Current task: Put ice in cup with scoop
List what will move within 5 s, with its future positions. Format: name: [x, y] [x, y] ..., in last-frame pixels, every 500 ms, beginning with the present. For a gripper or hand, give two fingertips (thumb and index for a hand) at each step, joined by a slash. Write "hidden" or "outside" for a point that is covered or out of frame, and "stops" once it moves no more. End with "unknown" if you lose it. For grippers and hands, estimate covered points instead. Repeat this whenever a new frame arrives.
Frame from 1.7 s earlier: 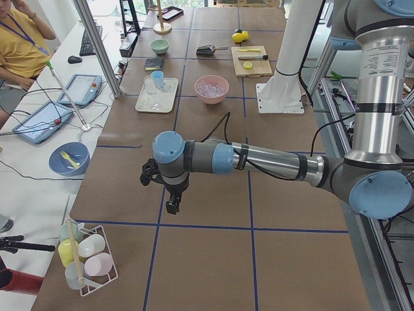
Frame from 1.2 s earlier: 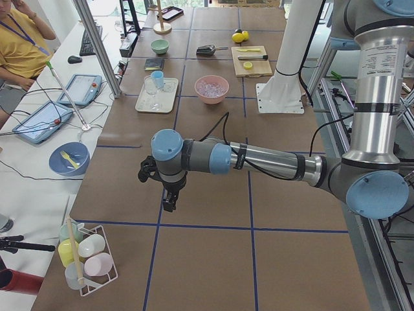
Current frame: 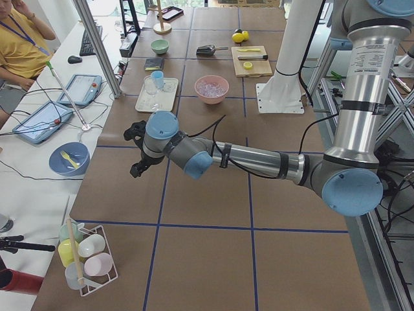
robot's left gripper: [139, 172]/[158, 159] [157, 144]/[175, 137] [177, 122]/[194, 118] [197, 112]/[213, 110] [213, 105]/[228, 104] [211, 103]/[226, 103] [202, 106]/[217, 107] [203, 104]/[218, 105] stops
robot's right gripper: [208, 1]/outside [207, 2]/outside [206, 3]/outside [206, 10]/[204, 6] [206, 14]/[205, 10] [208, 18]/[207, 14] [210, 19]/[209, 15] [214, 25]/[214, 20] [217, 33]/[218, 27] [220, 43]/[221, 37] [223, 50]/[223, 45]

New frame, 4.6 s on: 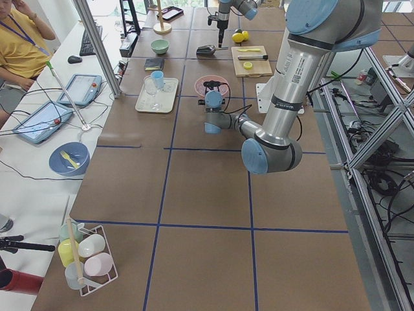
human hand on the left: [34, 81]/[30, 89] [34, 81]/[30, 89] [34, 81]/[30, 89] [33, 78]/[30, 85] [29, 52]/[28, 55] [25, 27]/[26, 26] [24, 39]/[26, 40] [25, 61]/[27, 64] [25, 82]/[27, 88] [26, 89]/[24, 96] [26, 92]/[22, 100]
human hand on the right: [14, 7]/[12, 1] [17, 8]/[13, 2] [19, 8]/[15, 2] [22, 9]/[17, 3] [24, 15]/[22, 9] [27, 20]/[26, 15] [27, 21]/[26, 15] [27, 20]/[26, 15] [27, 19]/[25, 14] [20, 12]/[17, 6] [16, 8]/[12, 1]
robot's right gripper: [221, 45]/[221, 40] [223, 50]/[223, 45] [225, 50]/[225, 48] [226, 50]/[226, 49] [227, 51]/[227, 49] [228, 52]/[227, 49] [225, 50]/[225, 48] [220, 48]/[219, 46] [221, 50]/[220, 48] [224, 47]/[223, 45] [229, 44]/[227, 42]

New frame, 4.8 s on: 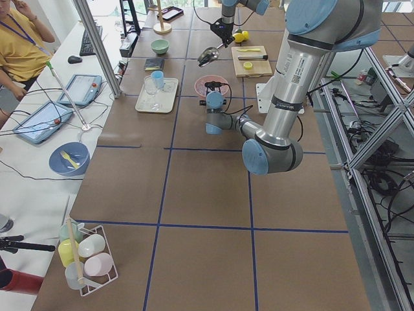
metal scoop: [210, 56] [214, 58] [216, 61] [216, 66] [215, 71] [214, 75] [212, 79] [211, 81] [213, 80] stops
robot's right gripper: [227, 46]/[225, 44] [230, 43]/[227, 41] [230, 43]/[227, 41] [230, 46]/[227, 45] [230, 49]/[227, 47] [228, 55]/[225, 53] [225, 59]/[222, 58] [223, 63]/[220, 62] [225, 62]/[222, 61] [226, 64]/[223, 63] [226, 68]/[223, 67]

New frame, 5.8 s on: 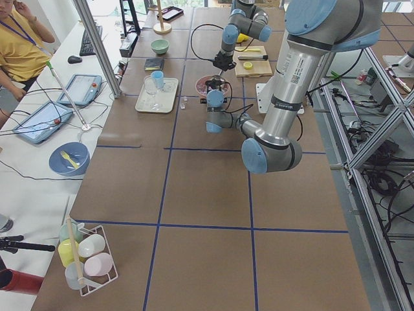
metal scoop: [216, 82] [216, 81] [215, 81] [214, 81] [211, 77] [207, 73] [200, 68] [187, 57] [175, 55] [164, 53] [164, 54]
robot's right gripper: [226, 69]/[223, 68] [226, 70]/[223, 69] [225, 69]/[223, 68] [225, 70]/[222, 68] [225, 68]/[222, 66] [222, 65]/[219, 64] [215, 59]/[213, 58] [204, 51]/[202, 50] [191, 48]/[189, 46] [183, 46]/[181, 45] [185, 48]/[183, 46]

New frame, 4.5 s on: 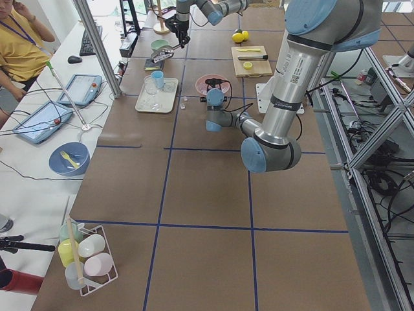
metal scoop: [164, 53] [164, 54] [165, 55] [166, 55] [166, 55] [166, 54] [166, 50] [167, 43] [171, 36] [185, 30] [197, 28]
human hand on the left: [26, 93]/[22, 100] [26, 93]/[22, 100] [26, 93]/[22, 100] [26, 93]/[22, 100] [26, 93]/[22, 100] [26, 93]/[22, 100] [26, 93]/[22, 100] [26, 93]/[22, 100] [25, 90]/[22, 97] [23, 77]/[24, 84] [22, 62]/[26, 67]
human hand on the right: [15, 8]/[12, 2] [15, 8]/[12, 2] [15, 8]/[12, 2] [15, 8]/[12, 2] [15, 8]/[12, 2] [15, 8]/[12, 2] [15, 8]/[12, 2] [15, 8]/[12, 2] [17, 10]/[14, 4] [24, 17]/[22, 12] [30, 24]/[29, 19]
robot's right gripper: [183, 46]/[182, 45] [185, 48]/[183, 46] [186, 43]/[183, 42] [183, 41]/[181, 39] [183, 40]/[181, 39] [183, 39]/[181, 38] [182, 37]/[180, 36] [183, 33]/[182, 31] [190, 26]/[189, 25] [205, 21]/[205, 20] [217, 25]/[217, 23]

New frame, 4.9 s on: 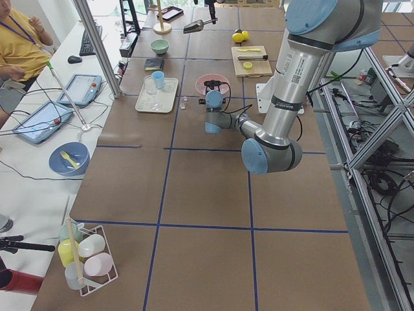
metal scoop: [196, 26] [200, 35] [204, 42] [206, 47] stops
human hand on the left: [21, 67]/[25, 73] [24, 42]/[27, 46] [26, 26]/[30, 30] [27, 37]/[31, 40] [25, 38]/[29, 42] [23, 40]/[26, 45] stops
human hand on the right: [30, 23]/[29, 19] [29, 25]/[28, 21] [29, 28]/[28, 24] [29, 33]/[27, 29] [24, 23]/[21, 19] [19, 14]/[16, 9] [15, 6]/[12, 1] stops
robot's left gripper: [204, 101]/[219, 101] [204, 102]/[219, 102] [204, 102]/[219, 102] [204, 102]/[219, 101] [204, 102]/[219, 101] [204, 101]/[219, 101] [203, 102]/[218, 101] [198, 104]/[213, 104] [180, 105]/[195, 104] [153, 122]/[170, 119] [130, 147]/[149, 139]
robot's right gripper: [216, 22]/[215, 21] [220, 34]/[220, 32] [223, 43]/[223, 42] [225, 48]/[225, 46] [225, 49]/[225, 47] [222, 49]/[222, 43] [212, 31]/[210, 24] [214, 5]/outside outside stops

